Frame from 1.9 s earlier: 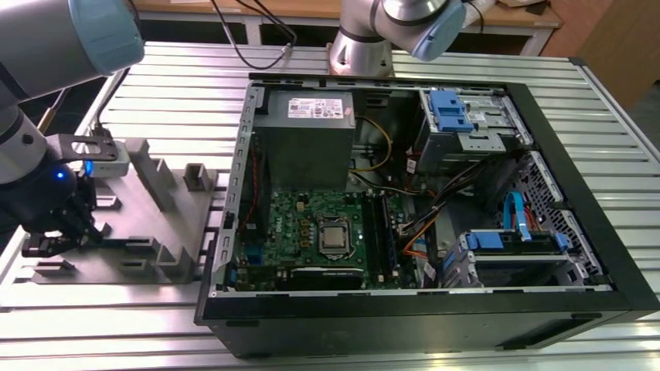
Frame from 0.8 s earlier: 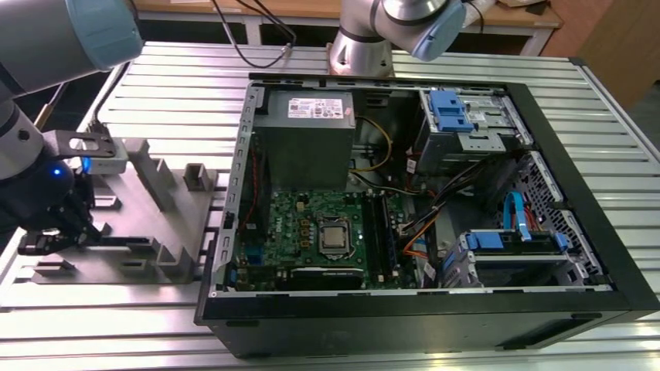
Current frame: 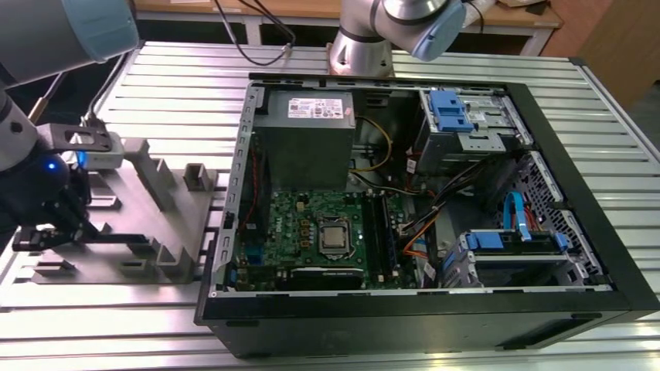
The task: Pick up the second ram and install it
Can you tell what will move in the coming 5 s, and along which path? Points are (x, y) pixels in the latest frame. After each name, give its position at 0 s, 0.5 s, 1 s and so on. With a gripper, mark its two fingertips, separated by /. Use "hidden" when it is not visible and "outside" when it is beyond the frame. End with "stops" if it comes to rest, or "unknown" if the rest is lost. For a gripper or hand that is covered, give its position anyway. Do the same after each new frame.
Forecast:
RAM stick: (94, 239) (91, 236) (86, 230) (80, 224) (75, 218) (70, 211) (64, 204) (57, 195) (50, 187) (41, 178) (31, 168)
gripper: (93, 249)/(93, 249) (90, 246)/(90, 246) (83, 240)/(83, 240) (77, 235)/(77, 235) (71, 230)/(71, 230) (63, 223)/(63, 223) (55, 216)/(55, 216) (45, 208)/(45, 208) (35, 199)/(35, 199) (26, 190)/(26, 190) (14, 181)/(14, 181)

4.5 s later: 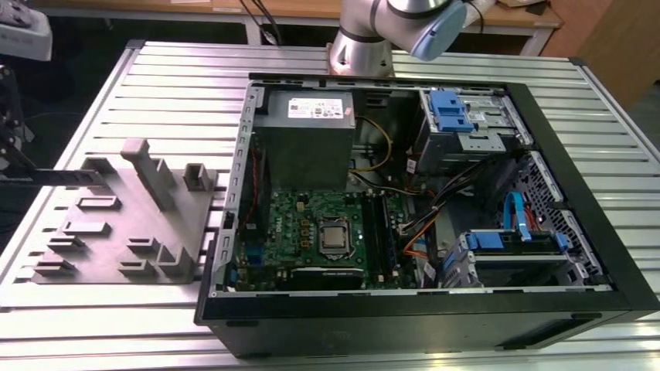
RAM stick: (41, 178) (31, 168) (21, 158) (11, 148) (12, 144) (19, 144) (26, 144) (39, 145) (57, 145) (80, 146) (102, 147)
gripper: (26, 190)/(26, 190) (14, 181)/(14, 181) (2, 170)/(2, 170) outside outside outside (4, 158)/(4, 158) (23, 157)/(23, 157) (42, 157)/(42, 157) (64, 157)/(64, 157) (87, 157)/(87, 157)

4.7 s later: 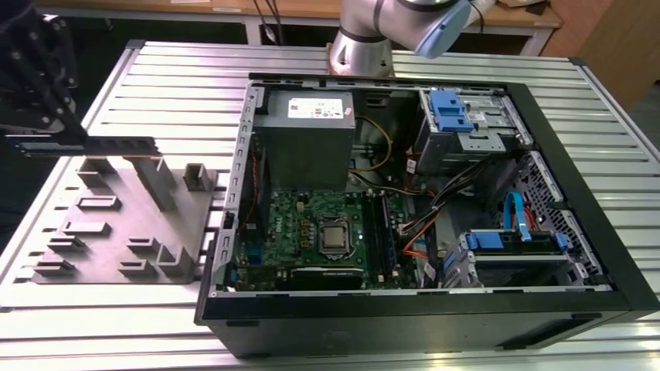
RAM stick: (89, 146) (111, 147) (134, 147) (156, 147) (179, 148) (201, 148) (223, 148) (246, 148) (268, 149) (289, 149) (309, 150)
gripper: (73, 157)/(73, 157) (96, 157)/(96, 157) (119, 157)/(119, 157) (143, 157)/(143, 157) (166, 156)/(166, 156) (189, 156)/(189, 156) (212, 156)/(212, 156) (235, 156)/(235, 156) (257, 155)/(257, 155) (280, 155)/(280, 155) (302, 155)/(302, 155)

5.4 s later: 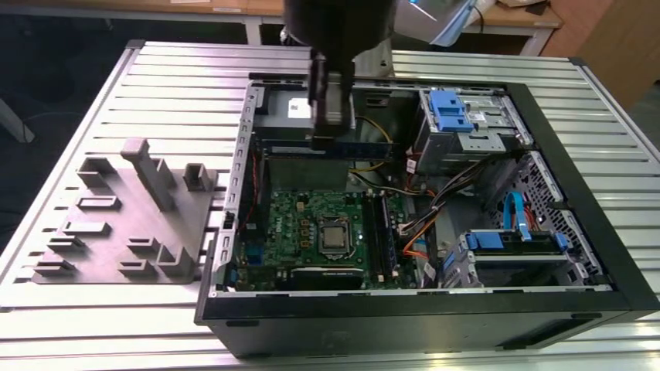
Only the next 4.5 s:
RAM stick: (326, 150) (347, 150) (365, 151) (377, 152) (377, 153) (376, 157) (374, 161) (373, 165) (372, 170) (371, 174)
gripper: (320, 155)/(320, 155) (341, 155)/(341, 155) (363, 155)/(363, 155) (372, 155)/(372, 155) (372, 155)/(372, 155) (371, 159)/(371, 159) (370, 164)/(370, 164) (369, 167)/(369, 167) (368, 172)/(368, 172) (367, 177)/(367, 177)

